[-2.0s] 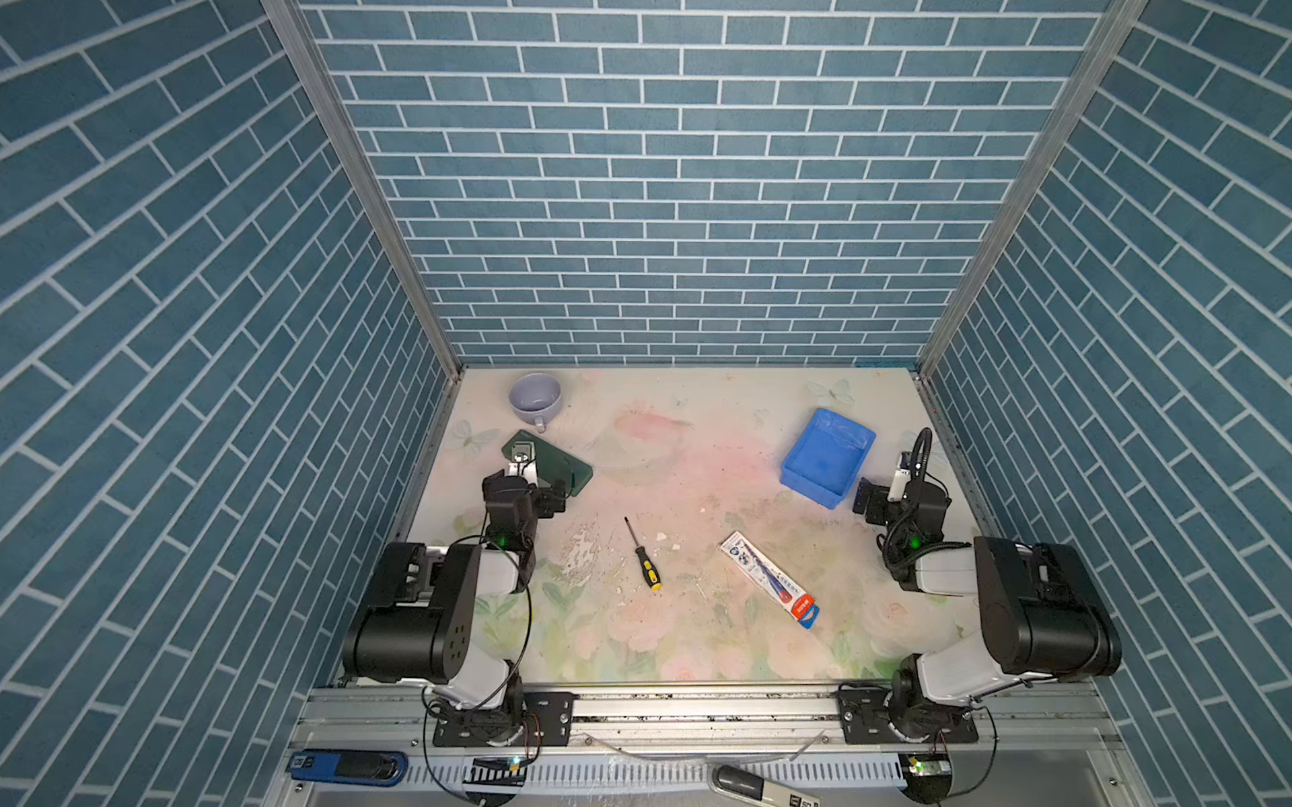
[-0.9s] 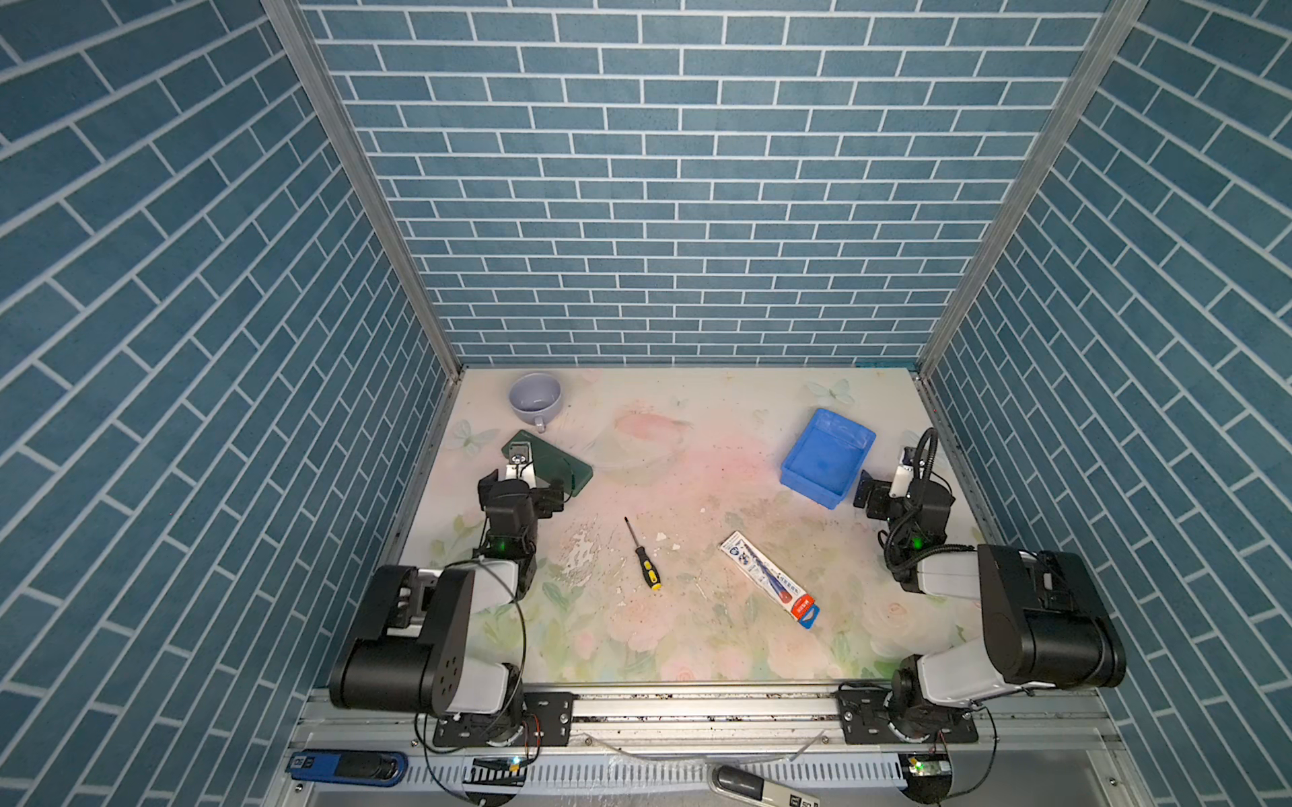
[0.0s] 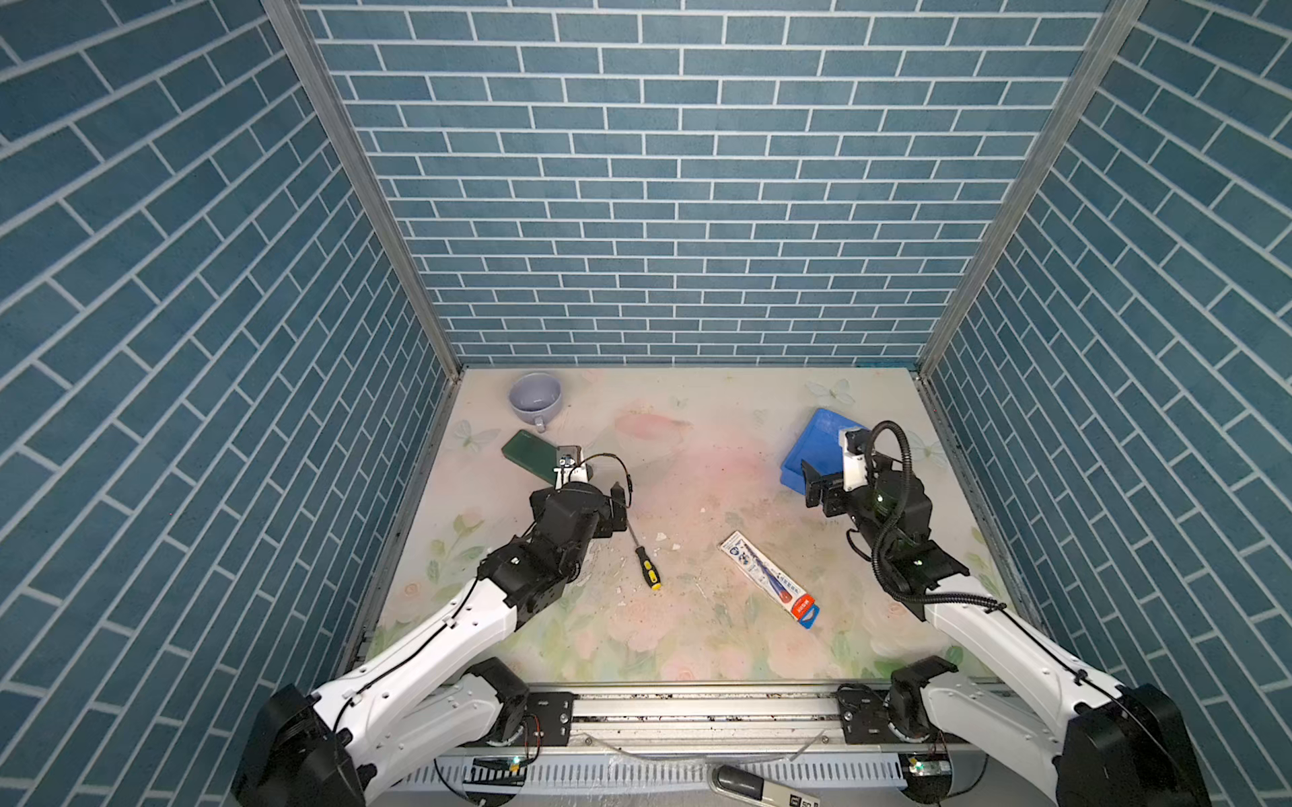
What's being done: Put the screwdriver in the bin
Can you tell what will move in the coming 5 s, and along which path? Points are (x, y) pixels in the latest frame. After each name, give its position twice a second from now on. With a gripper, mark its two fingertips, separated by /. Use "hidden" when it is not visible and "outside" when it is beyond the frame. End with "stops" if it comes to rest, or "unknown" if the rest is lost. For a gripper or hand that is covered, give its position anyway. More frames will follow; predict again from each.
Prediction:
black and yellow screwdriver: (644, 557) (644, 557) (644, 557) (644, 557) (644, 557) (644, 550) (645, 535) (665, 476) (694, 437) (704, 427) (705, 426)
left gripper: (543, 494)/(618, 488) (598, 535)/(645, 526) (607, 563)/(655, 548) (618, 565)/(664, 549) (629, 561)/(656, 552) (635, 553)/(653, 546) (637, 539)/(655, 533) (661, 484)/(672, 477) (692, 444)/(700, 434) (702, 435)/(710, 423) (702, 434)/(711, 422)
right gripper: (803, 464)/(864, 466) (748, 494)/(796, 482) (737, 514)/(782, 500) (741, 518)/(783, 504) (742, 520)/(785, 504) (742, 517)/(784, 501) (740, 508)/(783, 494) (735, 474)/(774, 463) (719, 460)/(738, 450) (713, 456)/(724, 448) (713, 454)/(721, 446)

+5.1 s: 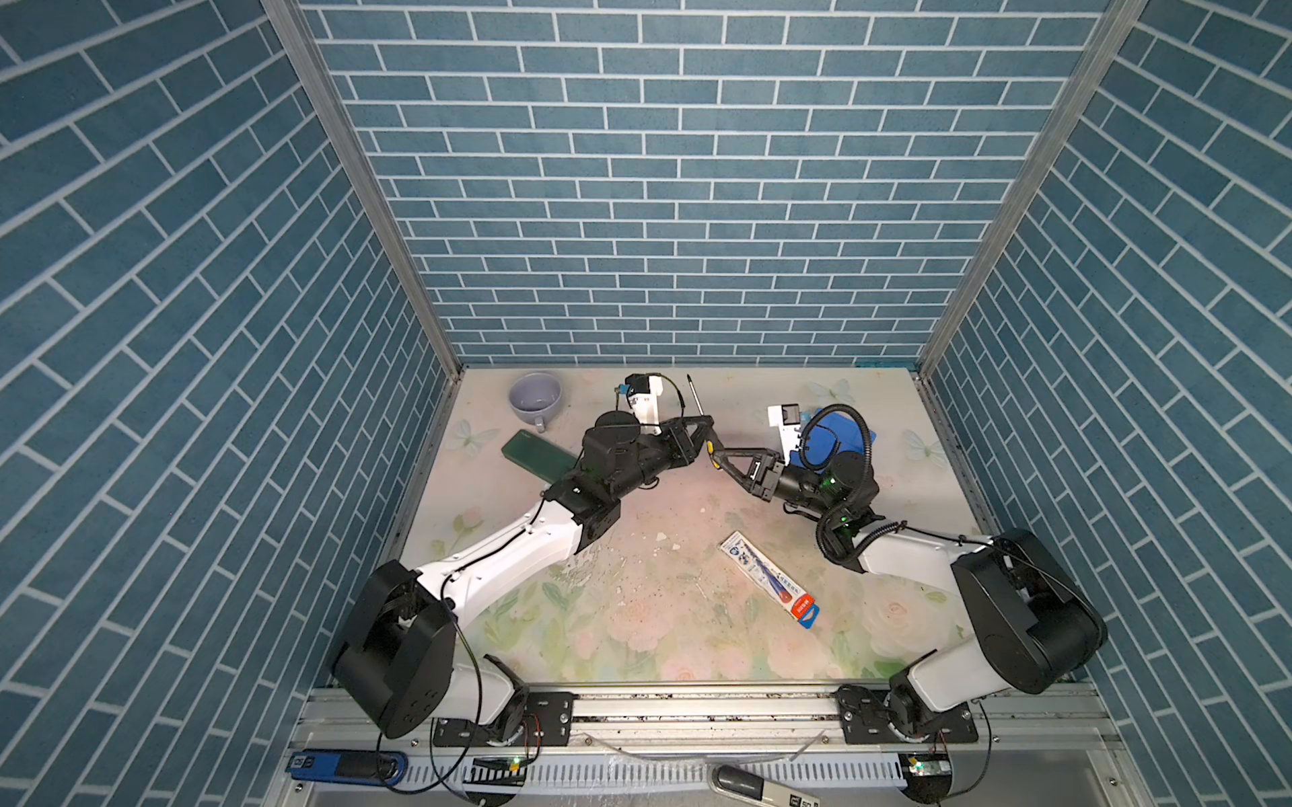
black and yellow screwdriver: (705, 426) (740, 418) (803, 429) (851, 445) (846, 451) (833, 451) (823, 452) stops
left gripper: (702, 434)/(711, 422) (695, 478)/(714, 439) (698, 525)/(733, 483) (714, 550)/(757, 518) (713, 558)/(755, 526) (710, 560)/(752, 527) (706, 562)/(747, 531) (647, 527)/(690, 510) (560, 477)/(610, 479) (495, 485)/(564, 494) (481, 486)/(552, 486)
right gripper: (713, 454)/(721, 446) (741, 448)/(751, 441) (799, 455)/(811, 453) (843, 463)/(855, 463) (838, 468)/(850, 466) (829, 464)/(839, 463) (823, 465)/(834, 450) (832, 464)/(864, 452) (849, 461)/(908, 465) (863, 472)/(927, 481) (866, 478)/(930, 489)

